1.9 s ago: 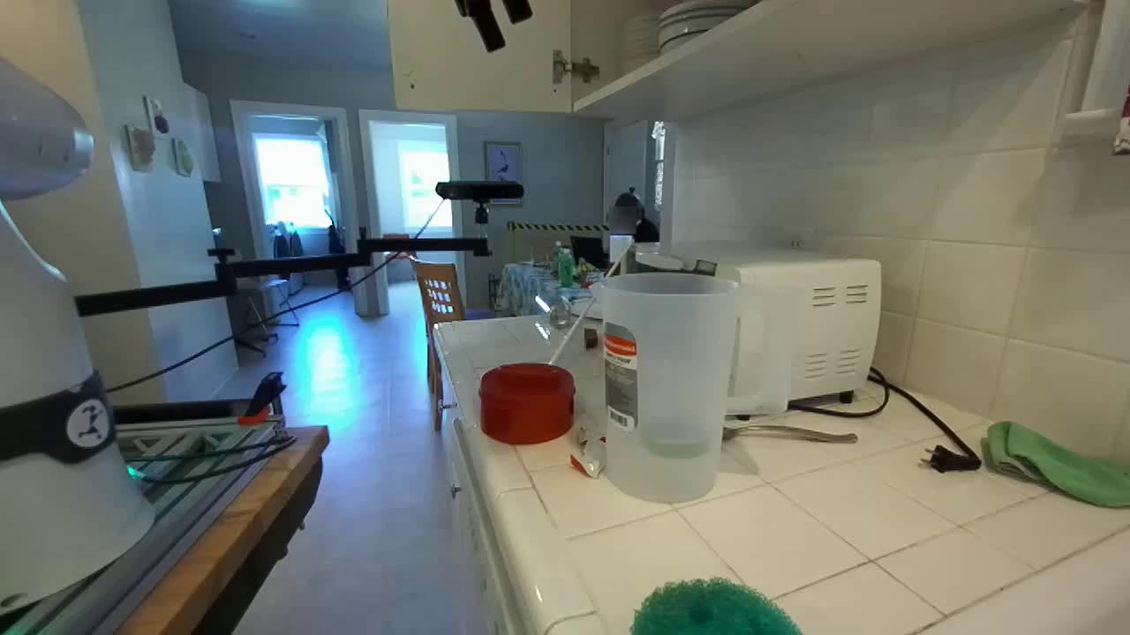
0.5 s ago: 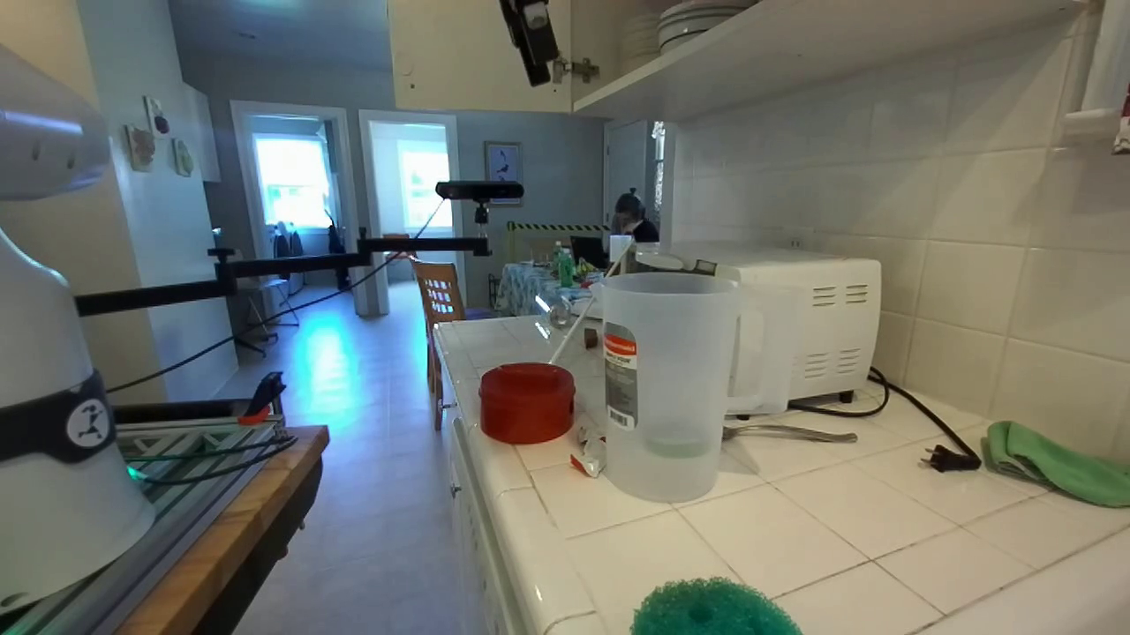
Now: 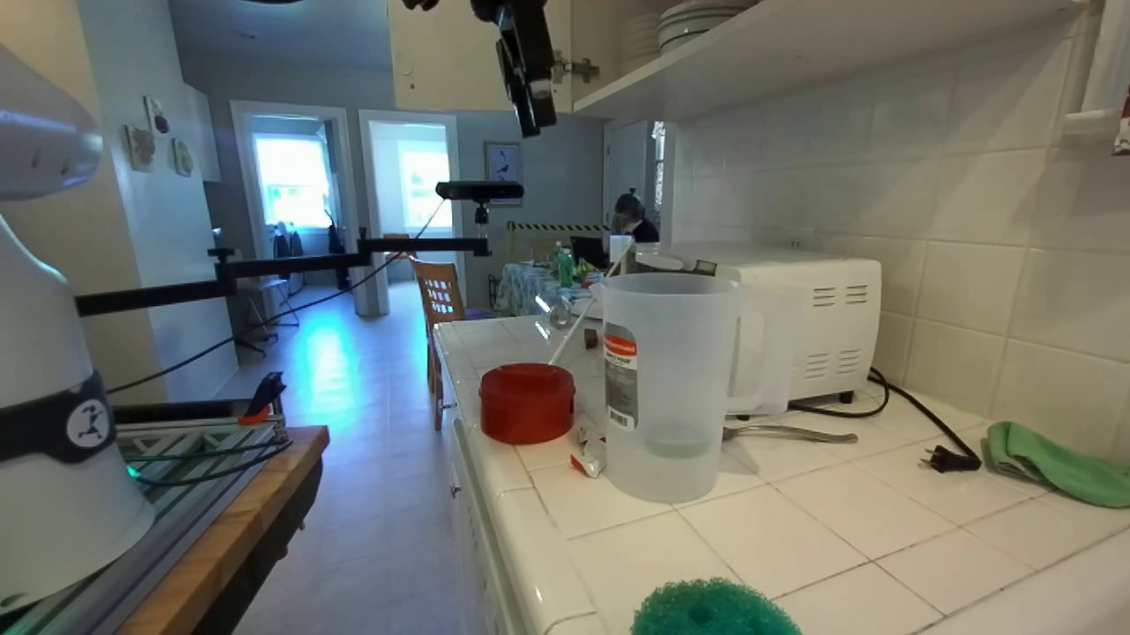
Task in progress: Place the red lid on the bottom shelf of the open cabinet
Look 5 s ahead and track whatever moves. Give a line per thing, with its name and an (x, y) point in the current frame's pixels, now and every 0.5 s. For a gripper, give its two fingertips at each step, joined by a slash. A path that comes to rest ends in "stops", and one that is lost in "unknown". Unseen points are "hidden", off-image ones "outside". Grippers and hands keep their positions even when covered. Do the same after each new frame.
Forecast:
gripper: (548, 126)/(534, 137) (555, 165)/(532, 171) (552, 197)/(528, 196) (545, 231)/(526, 225) (545, 245)/(529, 237) (540, 313)/(530, 295) (532, 333)/(522, 313) (522, 355)/(513, 333) (527, 369)/(517, 345) (532, 379)/(523, 353) (530, 384)/(524, 366)

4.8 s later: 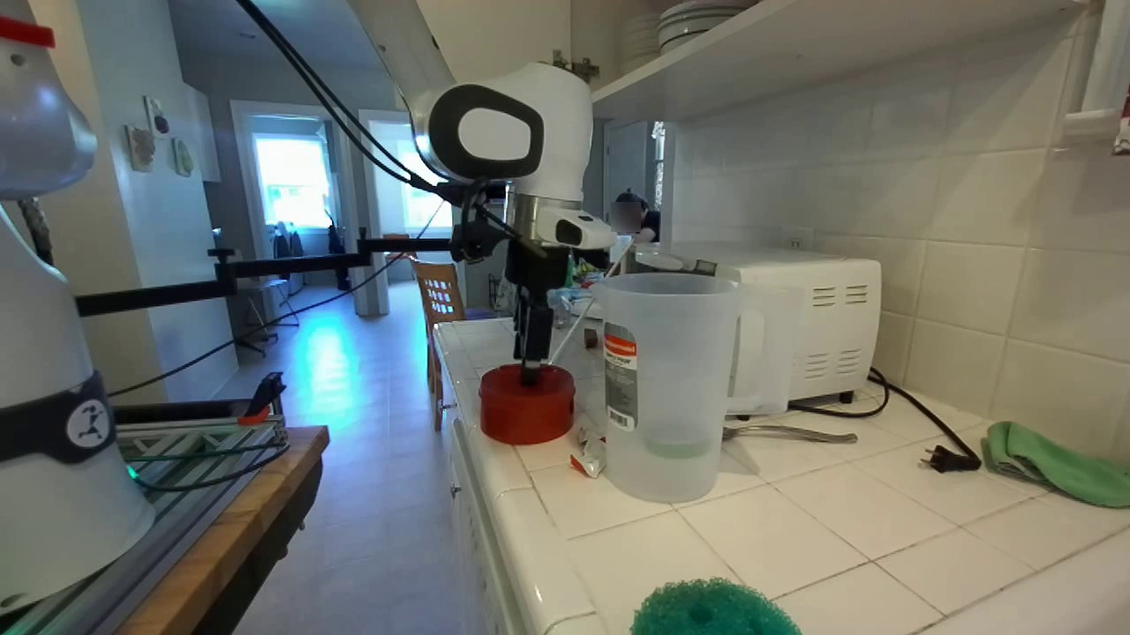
red lid: (526, 402) (525, 401) (522, 397) (520, 359) (528, 299) (545, 239) (578, 174) (616, 96) (651, 21) (655, 6) (638, 15)
gripper: (531, 383)/(522, 359) (531, 382)/(528, 372) (530, 382)/(527, 373) (525, 337)/(522, 330) (529, 290)/(526, 287) (542, 216)/(539, 217) (576, 153)/(572, 157) (611, 64)/(605, 72) outside outside outside

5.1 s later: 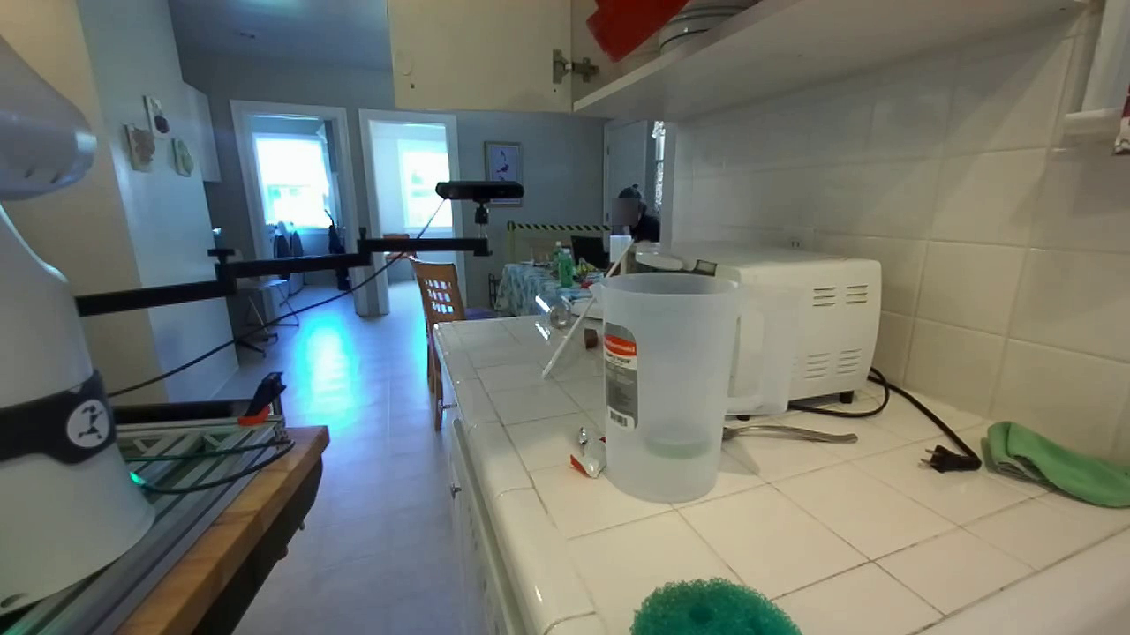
red lid: (636, 16) (626, 29) (616, 42) (620, 14) hidden hidden hidden hidden hidden hidden (682, 0)
gripper: outside (610, 22)/(600, 29) (611, 20)/(601, 27) outside outside outside outside outside outside outside outside

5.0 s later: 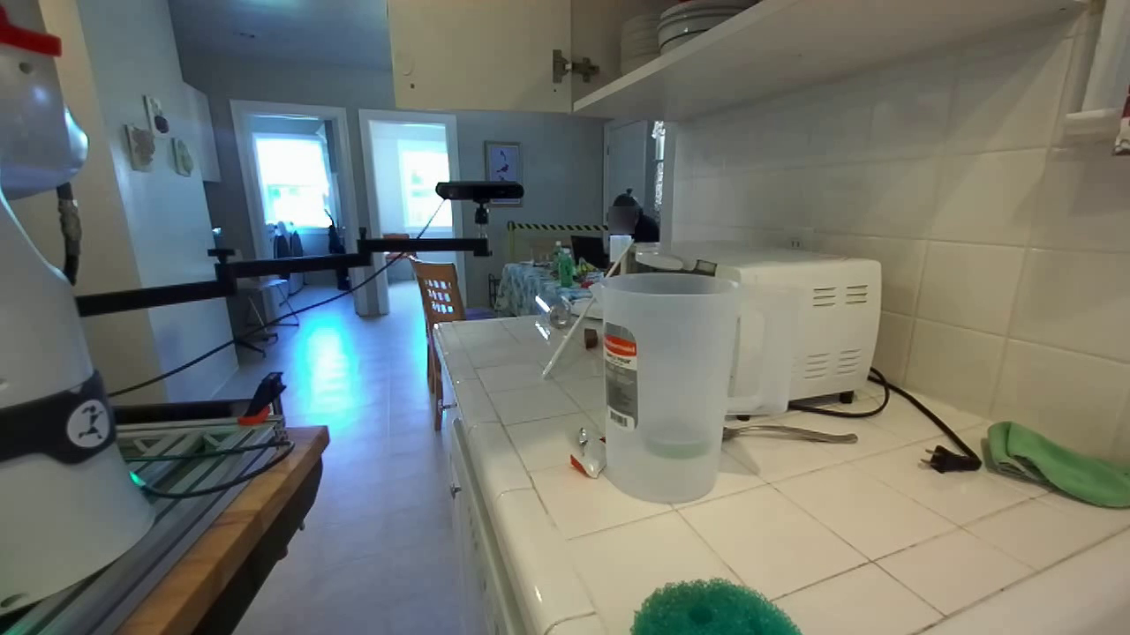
gripper: outside outside outside outside outside outside outside outside outside outside outside/(563, 7)

